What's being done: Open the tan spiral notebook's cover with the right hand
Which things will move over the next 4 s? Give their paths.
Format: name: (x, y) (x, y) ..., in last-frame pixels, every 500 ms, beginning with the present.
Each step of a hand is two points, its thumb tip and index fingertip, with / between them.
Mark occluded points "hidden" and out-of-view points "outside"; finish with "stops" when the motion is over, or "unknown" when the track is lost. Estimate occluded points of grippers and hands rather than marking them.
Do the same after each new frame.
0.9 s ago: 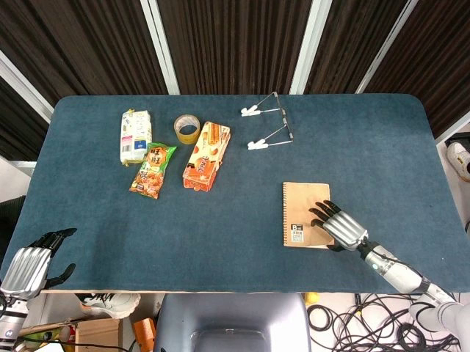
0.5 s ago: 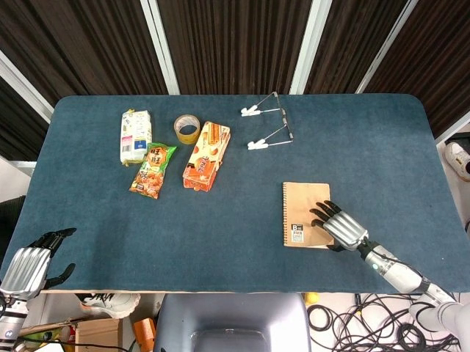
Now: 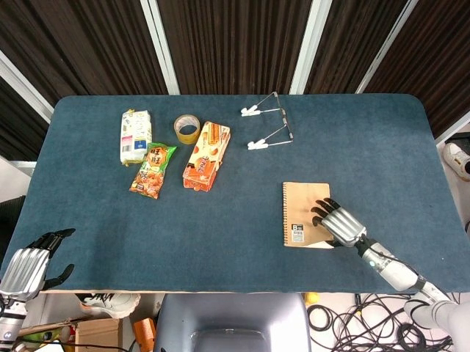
tan spiral notebook: (308, 215) (305, 215) (299, 211) (294, 204) (289, 197) (281, 190) (273, 186) stops
right robot hand: (326, 242)/(314, 224) (320, 235)/(314, 223) (307, 224)/(297, 210) (288, 206)/(276, 193) (271, 189)/(260, 176) (260, 183)/(245, 162) (251, 184)/(230, 154) (268, 202)/(252, 169) (300, 228)/(288, 192)

